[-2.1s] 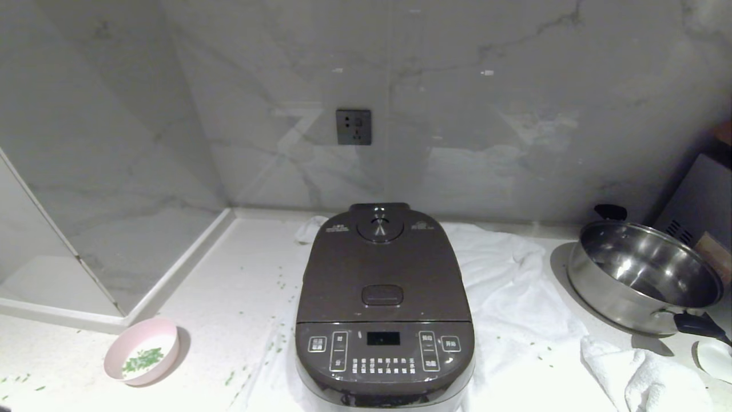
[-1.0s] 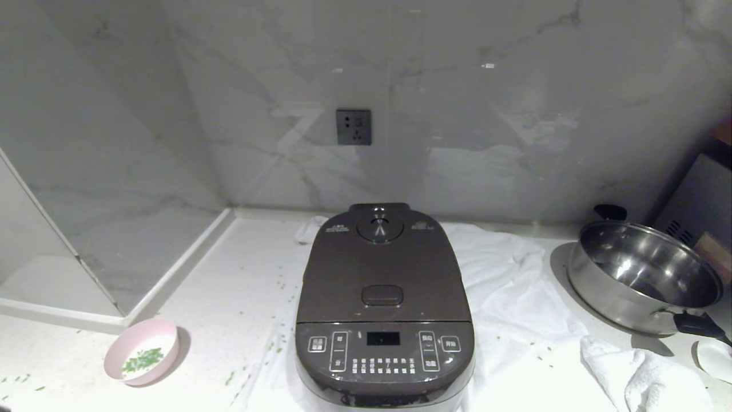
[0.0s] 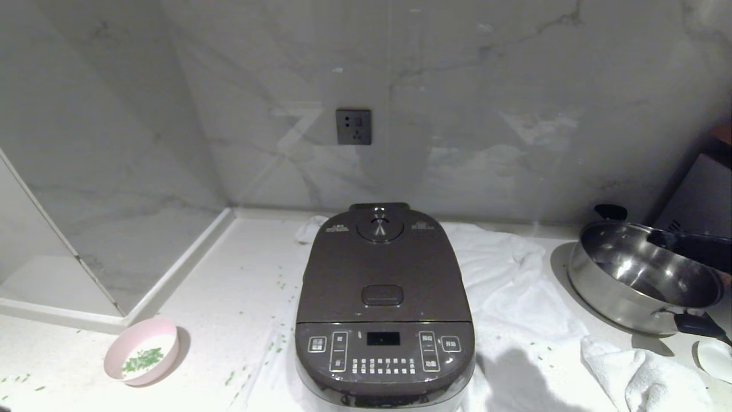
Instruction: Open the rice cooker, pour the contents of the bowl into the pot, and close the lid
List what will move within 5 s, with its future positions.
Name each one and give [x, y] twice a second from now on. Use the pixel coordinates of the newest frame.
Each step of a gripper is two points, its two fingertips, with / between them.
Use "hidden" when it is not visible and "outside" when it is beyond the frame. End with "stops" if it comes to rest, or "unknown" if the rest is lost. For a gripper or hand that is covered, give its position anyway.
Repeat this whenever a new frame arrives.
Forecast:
rice cooker lid: [383, 264] [383, 264] [383, 264] [383, 264] [383, 264] [383, 264] [383, 258] [382, 243] [380, 211] [380, 177] [380, 169]
robot's right gripper: [648, 238]/[648, 238] [481, 247]/[481, 247] [401, 263]/[402, 263] [374, 281]/[375, 281] [371, 293]/[372, 293] [375, 302]/[375, 302] [378, 286]/[379, 286] [386, 252]/[386, 252] [387, 211]/[388, 211] [425, 170]/[426, 170] [573, 152]/[574, 151]

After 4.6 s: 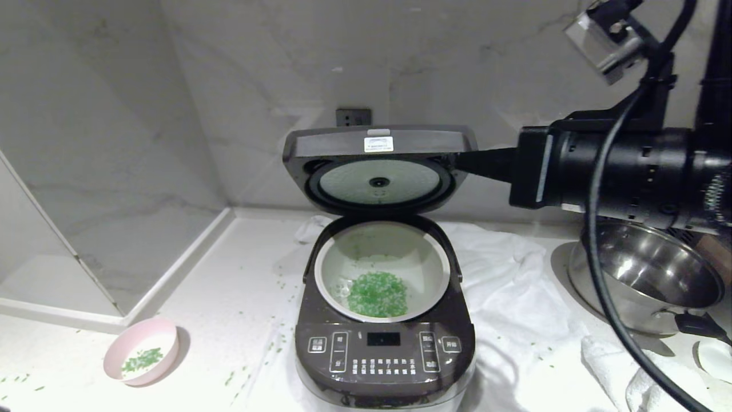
rice cooker lid: [380, 171] [380, 169] [380, 168] [380, 168] [380, 168] [380, 168] [380, 168] [380, 168] [379, 167] [376, 158] [373, 148]
pink bowl: [142, 351] [142, 351] [142, 351] [142, 351] [142, 351] [142, 351] [142, 351] [142, 351] [143, 349] [155, 329] [167, 308]
robot's right gripper: [446, 161]/[447, 161] [612, 153]/[613, 152] outside outside outside outside outside outside stops

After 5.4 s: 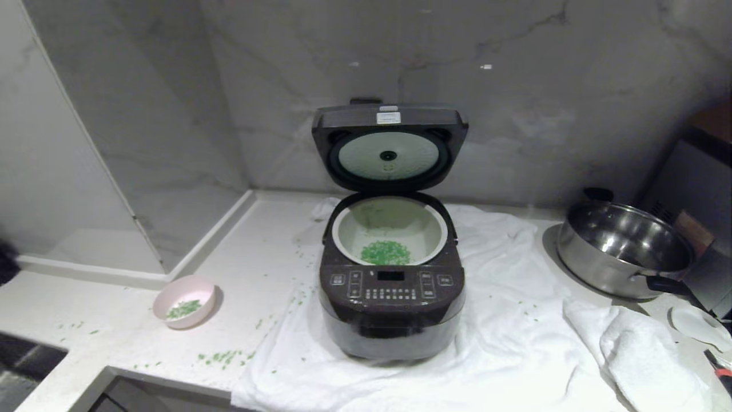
rice cooker lid: [390, 148] [547, 156] [697, 187] [705, 196] [713, 205] stops
chrome faucet handle: hidden hidden [152, 231] [149, 238] [145, 245] stops
pink bowl: [184, 302] [306, 271] [412, 263] [417, 274] [422, 284] stops
robot's left gripper: outside outside outside outside outside outside outside [45, 319]/[48, 318] [104, 259]/[106, 257] [119, 257]/[120, 257] [121, 255]/[140, 247]

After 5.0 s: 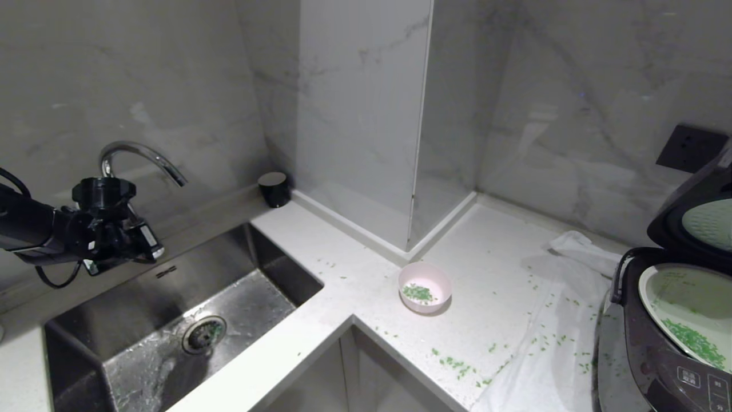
robot's left gripper: [121, 255]/[140, 247] [105, 257]/[144, 238] [97, 253]/[140, 230] [100, 251]/[143, 227] [107, 248]/[117, 243] [109, 248]/[113, 245] [111, 247]/[115, 245] stops

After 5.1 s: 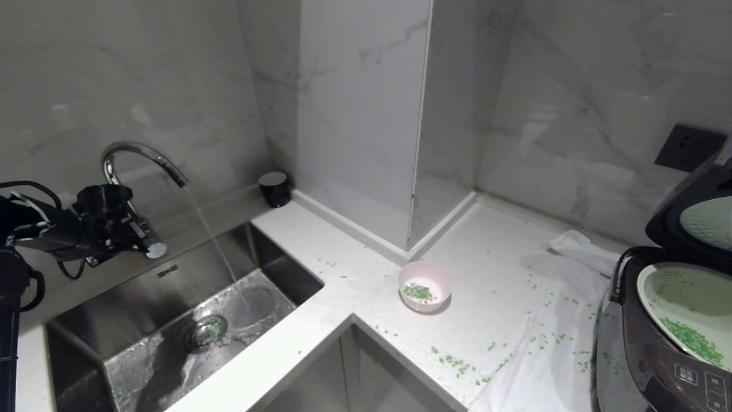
robot's left gripper: [114, 247]/[119, 245] [115, 247]/[119, 244] [115, 245]/[119, 243] [108, 247]/[125, 238] [97, 253]/[133, 234] [104, 270]/[149, 246] [122, 274]/[173, 248] [155, 258]/[194, 250] [183, 252]/[185, 252] [133, 276]/[135, 276] [14, 326]/[16, 326]

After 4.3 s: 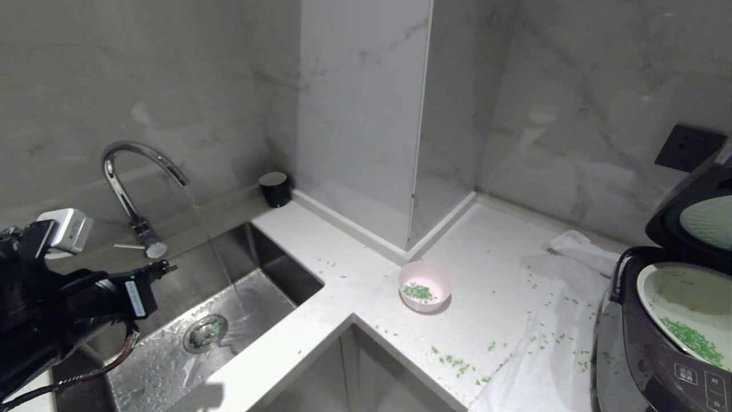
robot's left gripper: [160, 265]/[162, 264] [86, 295]/[88, 295] outside outside outside stops
robot's right gripper: outside outside outside outside outside [519, 279]/[520, 279] [439, 292]/[440, 292] [430, 290]/[430, 290] [421, 286]/[422, 286] [419, 284]/[420, 284] [412, 286]/[412, 286]

